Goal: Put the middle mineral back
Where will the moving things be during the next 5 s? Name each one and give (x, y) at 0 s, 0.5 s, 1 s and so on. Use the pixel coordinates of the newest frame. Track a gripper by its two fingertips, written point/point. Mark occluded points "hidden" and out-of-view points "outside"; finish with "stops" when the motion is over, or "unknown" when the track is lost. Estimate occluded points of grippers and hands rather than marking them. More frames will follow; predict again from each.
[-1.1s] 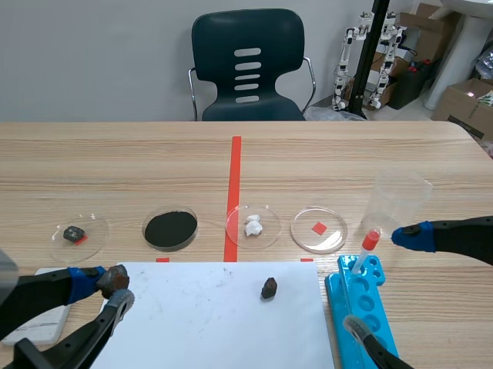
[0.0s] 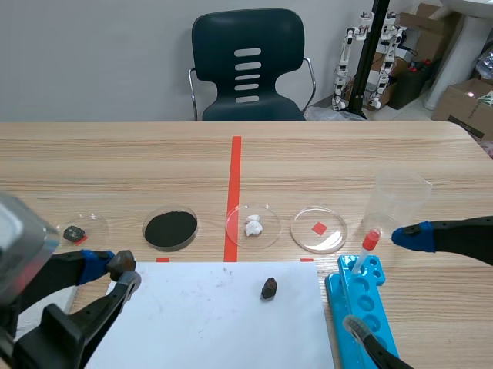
brown mineral rock: (122, 265) hidden hidden hidden hidden hidden hidden hidden (196, 283) stops
robot's left gripper: (115, 272)/(126, 281) (187, 281)/(196, 286) (193, 255)/(202, 256) (192, 273)/(201, 274) (191, 279)/(199, 280) (189, 282)/(198, 282) (180, 279)/(207, 282) (159, 273)/(217, 279) (152, 280)/(211, 285) stops

